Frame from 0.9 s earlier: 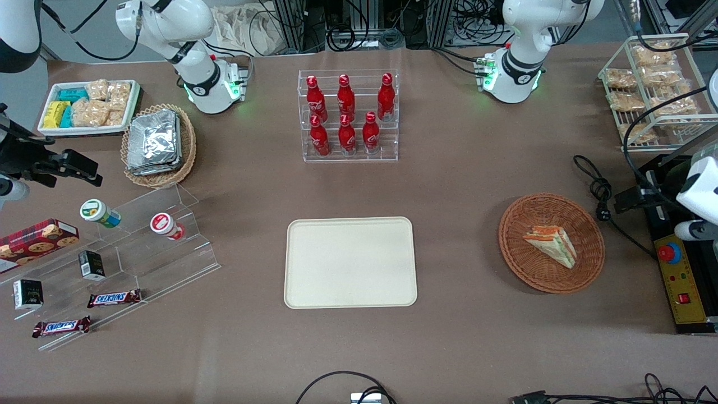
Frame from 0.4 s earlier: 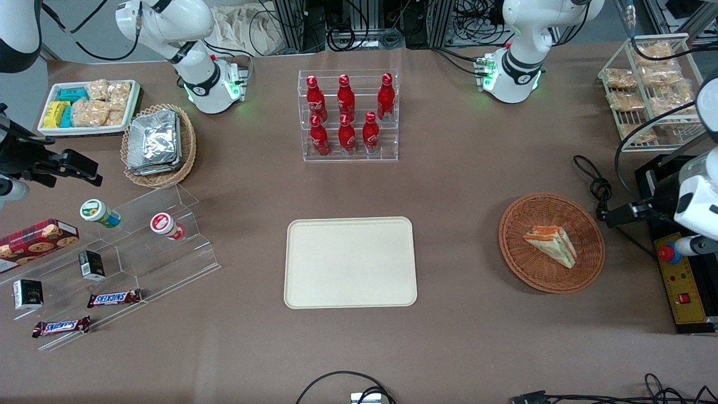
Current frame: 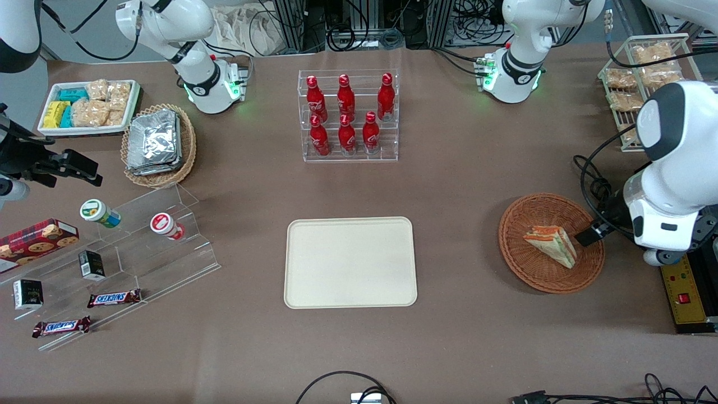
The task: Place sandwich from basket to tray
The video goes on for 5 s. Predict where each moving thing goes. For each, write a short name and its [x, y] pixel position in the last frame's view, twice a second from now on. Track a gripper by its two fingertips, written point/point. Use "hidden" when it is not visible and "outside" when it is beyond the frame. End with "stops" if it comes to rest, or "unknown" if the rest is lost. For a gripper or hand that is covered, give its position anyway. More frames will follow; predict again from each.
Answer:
wrapped triangular sandwich: [552, 244] [552, 244] [552, 244] [552, 244] [552, 244] [552, 244] [553, 245] [568, 248] [466, 275] [420, 272] [392, 268]
gripper: [580, 239]/[610, 216] [601, 252]/[617, 223] [581, 267]/[592, 238] [564, 266]/[577, 239] [558, 265]/[571, 238] [549, 255]/[563, 230] [553, 249]/[559, 238] [572, 248]/[577, 244] [469, 265]/[475, 264] [405, 261]/[411, 261] [391, 259]/[397, 259]

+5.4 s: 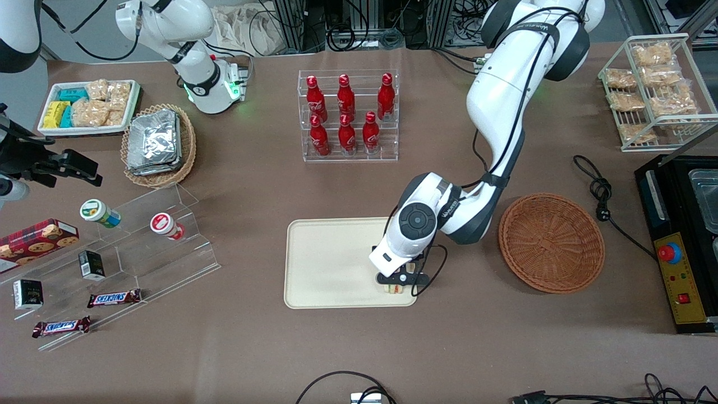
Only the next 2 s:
gripper: [390, 260]/[398, 260] [387, 266]/[417, 266] [425, 255]/[460, 252] [474, 210]/[512, 203] [541, 223]/[579, 213]

